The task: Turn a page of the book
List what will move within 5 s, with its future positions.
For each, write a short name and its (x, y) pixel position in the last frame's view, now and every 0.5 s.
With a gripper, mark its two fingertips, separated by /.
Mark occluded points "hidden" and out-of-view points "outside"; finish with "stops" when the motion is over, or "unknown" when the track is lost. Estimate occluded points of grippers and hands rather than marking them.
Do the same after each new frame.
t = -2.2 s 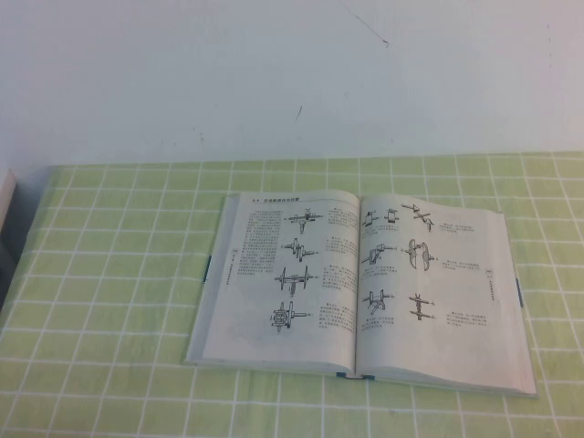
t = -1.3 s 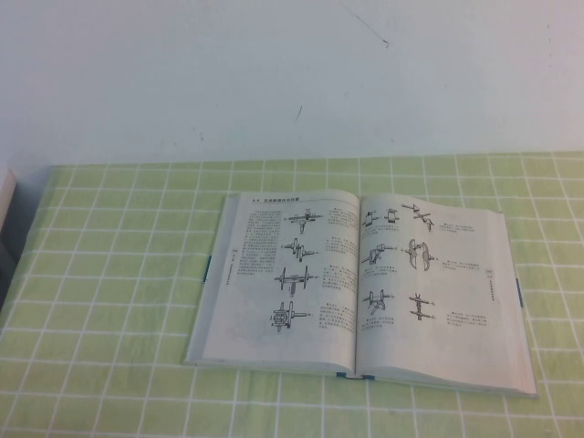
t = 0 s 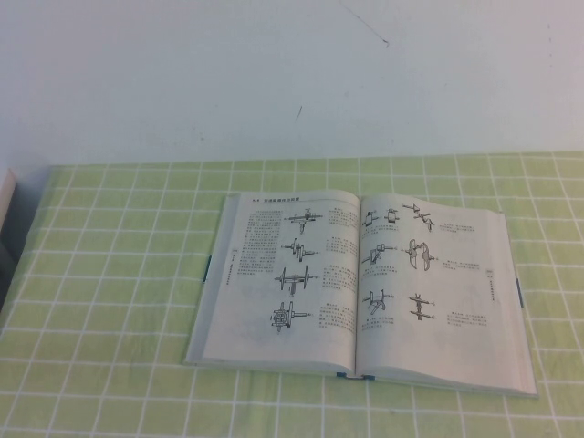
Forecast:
robot's left gripper: outside outside (47, 208)/(47, 208) (166, 180)/(166, 180) (251, 238)/(251, 238) (251, 253)/(251, 253) (251, 253)/(251, 253) (252, 257)/(252, 257) stops
robot's right gripper: outside outside outside (556, 211)/(568, 208) (504, 268)/(526, 266) (496, 285)/(518, 286) (495, 301)/(516, 302) (478, 286)/(495, 288) (499, 286)/(517, 287) (496, 297)/(514, 299) (478, 285)/(495, 288)

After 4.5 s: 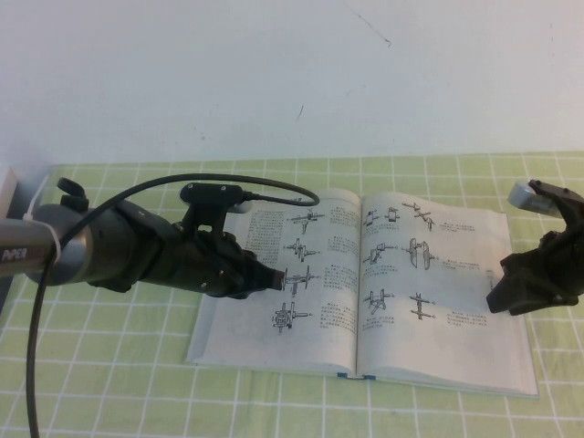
printed book page: (436, 289) (436, 289) (436, 289) (436, 289) (435, 288) (427, 282) (426, 282) (436, 288) (435, 287) (431, 285) (428, 283)
robot's left gripper: (253, 258)/(253, 258) (253, 258)/(253, 258) (253, 258)/(253, 258) (253, 258)/(253, 258) (253, 258)/(253, 258) (253, 258)/(253, 258) (253, 258)/(254, 258) (253, 258)/(254, 258) (253, 258)/(254, 258) (254, 257)/(254, 257) (280, 265)/(280, 265)
robot's right gripper: (496, 297)/(514, 299) (478, 285)/(495, 288) (468, 273)/(484, 277) (493, 271)/(510, 273) (491, 287)/(509, 290) (462, 277)/(478, 282) (455, 271)/(470, 276) (483, 268)/(501, 270) (483, 291)/(500, 295) (443, 286)/(459, 290) (419, 261)/(433, 266)

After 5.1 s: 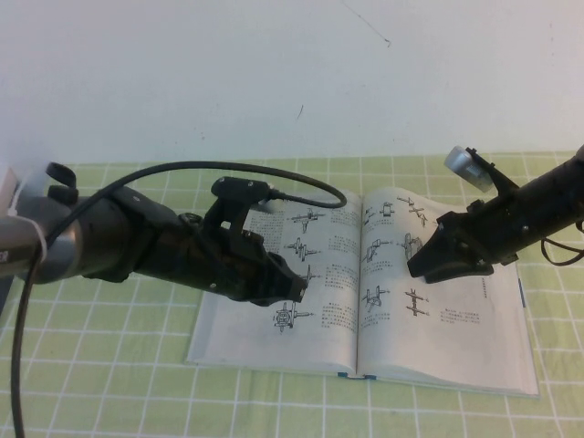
printed book page: (433, 286) (435, 288) (436, 288) (430, 284) (415, 279) (399, 274) (382, 269) (382, 269) (381, 269) (378, 271) (375, 271)
robot's left gripper: (289, 258)/(289, 258) (278, 236)/(278, 236) (272, 267)/(272, 267) (269, 268)/(269, 268) (269, 268)/(269, 268) (281, 274)/(281, 274) (365, 289)/(365, 289) (354, 331)/(354, 331) (369, 329)/(369, 329) (365, 324)/(365, 324) (365, 318)/(365, 318)
robot's right gripper: (419, 261)/(433, 267) (451, 272)/(467, 274) (483, 285)/(501, 286) (474, 287)/(491, 290) (432, 282)/(447, 286) (407, 276)/(421, 281) stops

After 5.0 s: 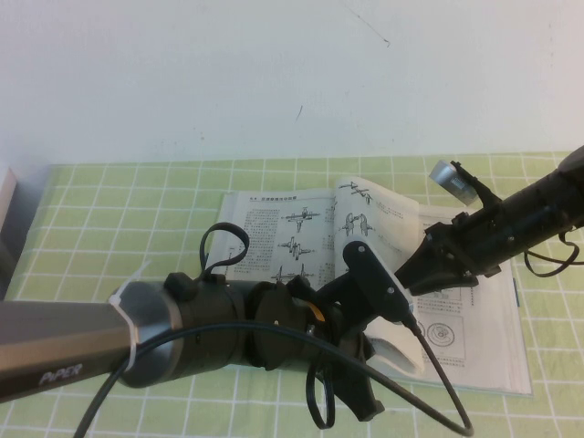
printed book page: (375, 271) (320, 263) (290, 270) (284, 276) stops
robot's left gripper: (365, 318)/(365, 318) (365, 310)/(365, 310) (324, 297)/(324, 297) (252, 308)/(252, 308) (246, 254)/(246, 254) (166, 124)/(166, 124) (60, 197)/(60, 197) (64, 234)/(64, 234) (87, 267)/(87, 267) outside outside
robot's right gripper: (404, 274)/(417, 279) (431, 262)/(445, 264) (431, 301)/(432, 301) (441, 308)/(442, 308) (495, 200)/(495, 200) outside outside outside stops

